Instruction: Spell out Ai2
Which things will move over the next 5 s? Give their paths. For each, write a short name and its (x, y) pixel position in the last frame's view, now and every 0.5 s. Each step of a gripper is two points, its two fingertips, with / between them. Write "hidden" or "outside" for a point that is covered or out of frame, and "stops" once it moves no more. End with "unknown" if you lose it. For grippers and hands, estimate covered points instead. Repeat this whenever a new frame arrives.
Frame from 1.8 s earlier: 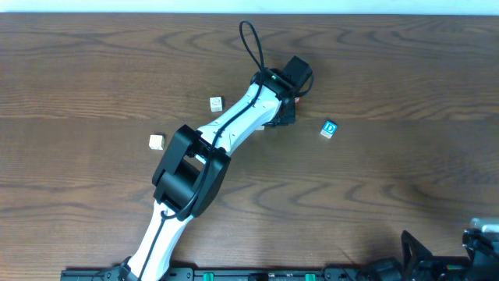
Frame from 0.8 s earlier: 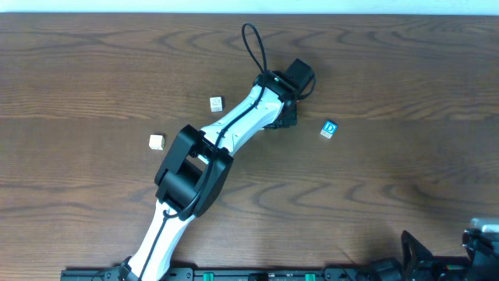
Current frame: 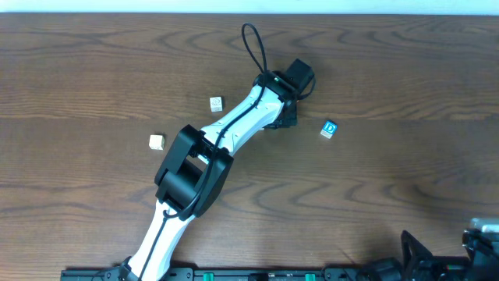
robot's left gripper: (270, 120)/(280, 120) (269, 120)/(281, 120) (270, 117)/(282, 117) (270, 112)/(282, 112) (269, 108)/(280, 107) (278, 104)/(278, 104) (293, 115)/(293, 115) (289, 115)/(290, 115) (286, 116)/(286, 116) (278, 114)/(279, 114) (278, 114)/(279, 114)

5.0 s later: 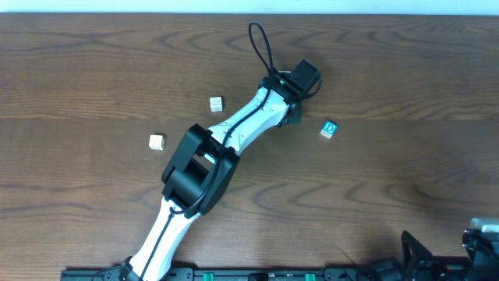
robot's left gripper: (278, 114)/(279, 114) (279, 107)/(279, 107) (267, 100)/(267, 100) (267, 107)/(267, 107) (269, 106)/(269, 106) (271, 107)/(272, 107) (271, 108)/(271, 108) (270, 105)/(270, 105) (261, 55)/(262, 55) (220, 32)/(266, 32) (170, 24)/(228, 37)

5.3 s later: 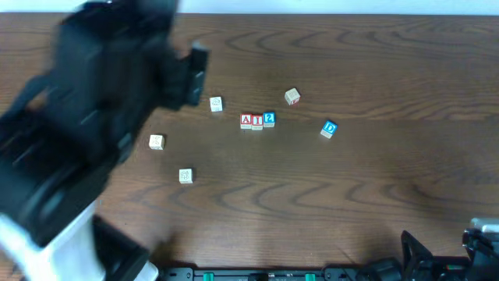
robot's left gripper: (119, 24)/(189, 43) (20, 84)/(100, 83) (53, 165)/(111, 154) (91, 185)/(135, 174) (106, 189)/(145, 178) (113, 187)/(151, 177) stops
robot's right gripper: (403, 232)/(461, 233) (403, 232)/(461, 233) (403, 232)/(461, 233) (403, 233)/(461, 233) (403, 233)/(461, 233) (403, 233)/(461, 233) (403, 232)/(461, 233) (403, 233)/(461, 233) (407, 199)/(466, 204) (382, 189)/(433, 193) (362, 187)/(406, 190)

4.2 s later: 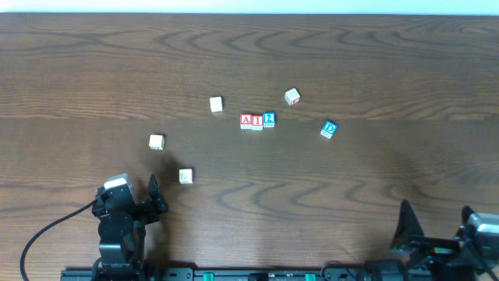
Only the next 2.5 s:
robot's right gripper: (404, 200)/(461, 206) (375, 187)/(423, 190) (356, 191)/(398, 194) (349, 197)/(388, 200) stops

